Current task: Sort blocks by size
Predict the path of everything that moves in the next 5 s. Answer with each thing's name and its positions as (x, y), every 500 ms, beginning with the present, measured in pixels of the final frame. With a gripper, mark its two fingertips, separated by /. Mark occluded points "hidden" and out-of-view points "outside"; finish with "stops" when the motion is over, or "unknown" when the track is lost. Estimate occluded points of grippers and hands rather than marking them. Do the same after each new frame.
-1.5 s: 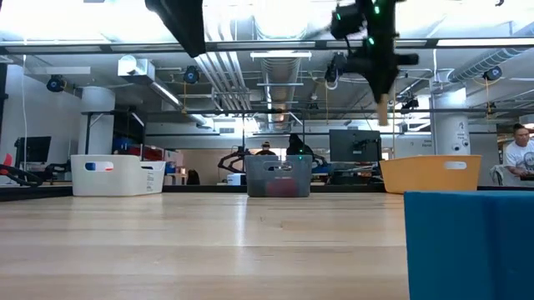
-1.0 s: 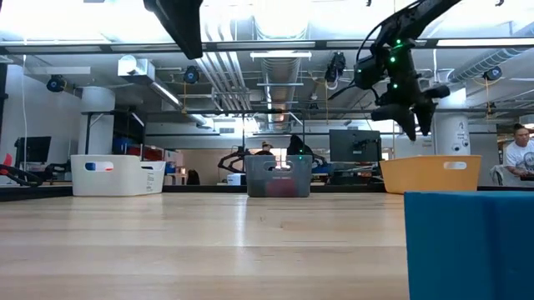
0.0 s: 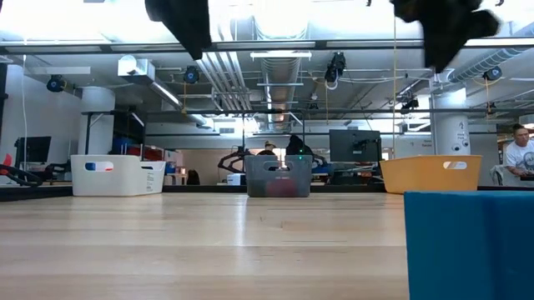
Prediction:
left gripper: (196, 58)/(207, 47) (199, 55)/(211, 43) (201, 52)/(215, 39) (204, 49)/(219, 35) (205, 49)/(220, 35) (219, 42)/(233, 29) (255, 19)/(259, 14) outside outside outside outside

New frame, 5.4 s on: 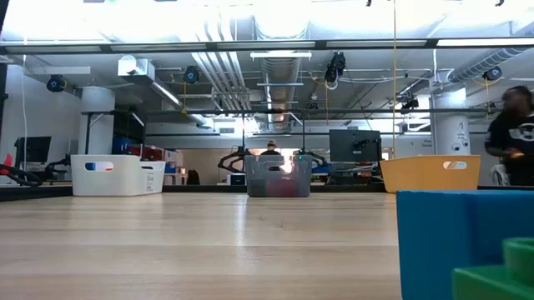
yellow block: hidden hidden (228, 71) (168, 108) (146, 144) hidden hidden hidden hidden hidden hidden
left gripper: outside outside (231, 65)/(222, 59) (174, 108)/(164, 102) (149, 137)/(135, 132) (145, 145)/(128, 141) (159, 132)/(174, 131) (164, 84)/(181, 73) (168, 43)/(184, 24) (163, 37)/(170, 15) (158, 35)/(164, 12)
right gripper: outside outside (327, 17)/(331, 42) (316, 41)/(326, 60) (315, 52)/(326, 67) (316, 56)/(327, 69) (346, 88)/(357, 98) (385, 45)/(403, 73) (416, 12)/(439, 53) outside outside

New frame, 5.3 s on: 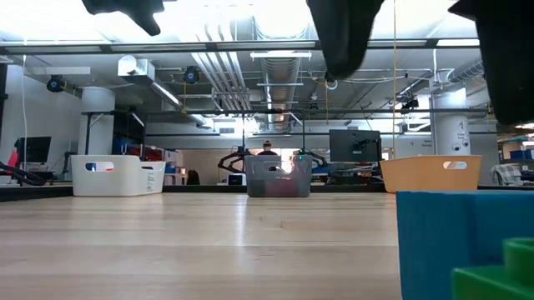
blue block: (467, 247) (467, 247) (467, 247) (474, 242) (458, 212) (409, 146) (360, 80) (306, 114) (286, 152) hidden hidden
green studded brick: (504, 280) (504, 280) (504, 280) (510, 285) (514, 287) stops
left gripper: (155, 34)/(160, 11) (156, 35)/(161, 11) (156, 35)/(162, 12) (157, 36)/(162, 13) (157, 34)/(162, 12) (154, 30)/(160, 6) (152, 27)/(159, 1) (161, 20)/(165, 0) (163, 18)/(166, 0) (166, 17)/(169, 0) outside
right gripper: (338, 77)/(513, 122) (355, 181)/(524, 196) (371, 286)/(532, 271) (405, 289)/(532, 268) (413, 257)/(506, 236) (381, 171)/(437, 159) (349, 84)/(367, 82) (298, 110)/(312, 114) (278, 136)/(292, 141) (279, 101)/(296, 114) outside

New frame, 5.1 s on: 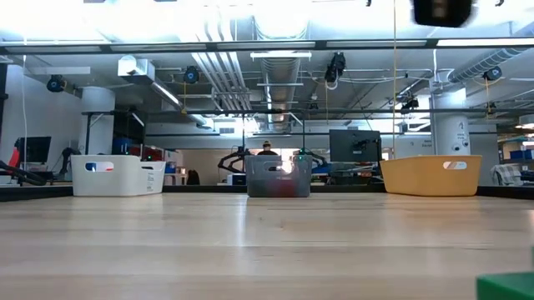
green studded brick: (514, 287) (514, 287) (514, 287) (514, 287) (514, 287) (509, 284) (497, 274) (455, 266) (392, 261) (300, 235) (255, 219)
right gripper: outside outside outside outside outside outside (402, 182)/(479, 171) (388, 192)/(472, 179) (364, 210)/(460, 193) (286, 154)/(382, 156) (242, 119)/(301, 100)

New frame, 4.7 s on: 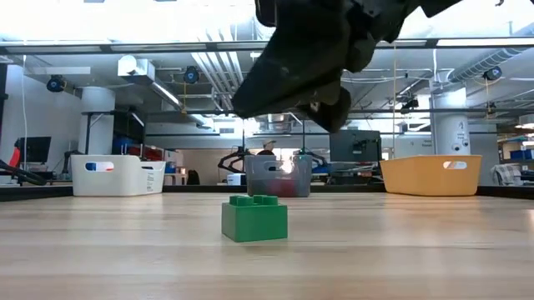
green studded brick: (255, 219) (255, 219) (255, 219) (254, 220) (237, 109) (264, 93) (271, 124) hidden hidden hidden hidden
right gripper: (240, 112)/(333, 128) (242, 123)/(279, 80) (265, 210)/(257, 180) (267, 235)/(253, 212) (247, 118)/(245, 104) (268, 97)/(265, 90) (274, 128)/(273, 121) (277, 138)/(272, 131) outside outside outside

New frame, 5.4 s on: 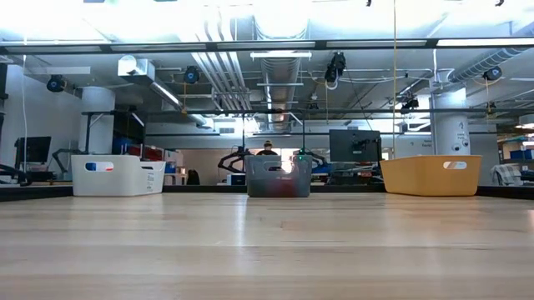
right gripper: outside (376, 67)/(382, 67) (417, 125)/(421, 123) (426, 134)/(430, 132) (434, 142)/(439, 141) (443, 149)/(448, 148) (450, 153)/(455, 151) (446, 160)/(451, 158) (442, 160)/(447, 158) (435, 153)/(440, 151) (427, 147)/(432, 144)

